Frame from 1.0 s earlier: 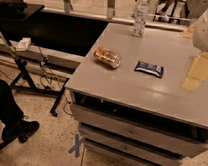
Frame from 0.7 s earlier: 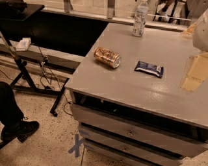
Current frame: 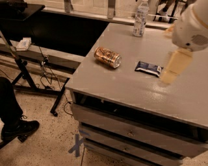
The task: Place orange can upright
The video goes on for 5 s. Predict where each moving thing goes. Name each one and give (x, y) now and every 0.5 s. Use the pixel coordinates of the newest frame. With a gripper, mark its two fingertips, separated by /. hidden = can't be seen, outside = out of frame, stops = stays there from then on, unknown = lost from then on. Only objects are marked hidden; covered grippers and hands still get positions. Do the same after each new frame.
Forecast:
orange can: (108, 57) (108, 57) (108, 57) (108, 57) (108, 57) (108, 56) (110, 53) (111, 49) (111, 46) (108, 43) (104, 41)
robot gripper: (163, 85)/(163, 35) (129, 77)/(136, 36) (104, 72)/(116, 37) (100, 71)/(112, 39) (96, 69)/(109, 41) (95, 66)/(107, 42) (99, 59)/(109, 42) (103, 52)/(111, 42) (104, 47)/(110, 39) (102, 43)/(108, 35) (99, 40)/(105, 32)

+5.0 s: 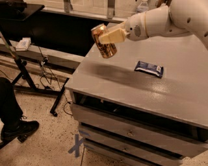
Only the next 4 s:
orange can: (104, 41) (99, 40) (97, 41) (94, 45) (91, 50) (88, 54) (89, 57) (90, 59) (92, 58)
robot gripper: (99, 40)/(105, 32) (96, 39)/(102, 30) (94, 40)/(100, 31) (90, 45)/(97, 36) (87, 51)/(94, 41) (85, 55)/(92, 45) (86, 59)/(93, 48) (87, 61)/(94, 51) (90, 63)/(98, 53)

